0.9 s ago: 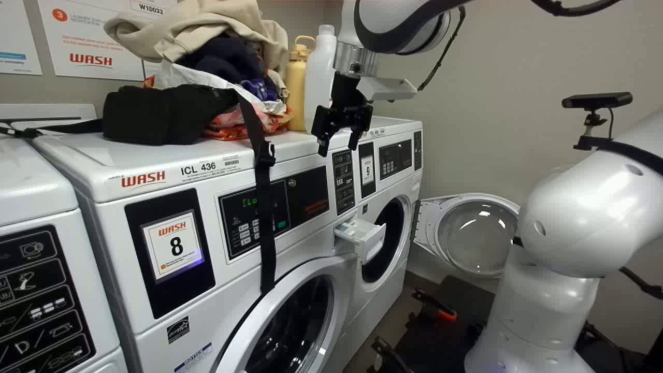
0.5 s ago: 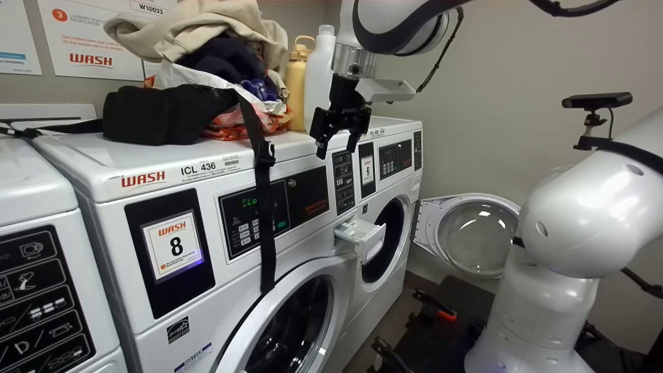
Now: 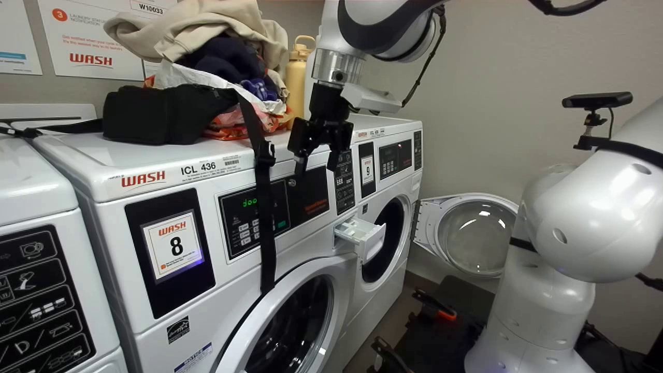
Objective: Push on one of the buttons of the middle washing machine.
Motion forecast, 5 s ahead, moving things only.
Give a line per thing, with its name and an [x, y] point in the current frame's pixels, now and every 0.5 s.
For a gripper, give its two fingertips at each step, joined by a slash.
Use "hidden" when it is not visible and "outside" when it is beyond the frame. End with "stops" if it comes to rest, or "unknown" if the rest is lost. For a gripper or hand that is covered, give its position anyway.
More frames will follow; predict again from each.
gripper: [328, 170]/[300, 174] [303, 197]/[285, 202] [280, 226]/[279, 227] [261, 238]/[260, 238] [252, 236]/[252, 236] [251, 235]/[251, 235] [253, 231]/[253, 232] [249, 232]/[249, 232] [245, 231]/[245, 231] [245, 230]/[245, 230] [243, 245]/[243, 245]

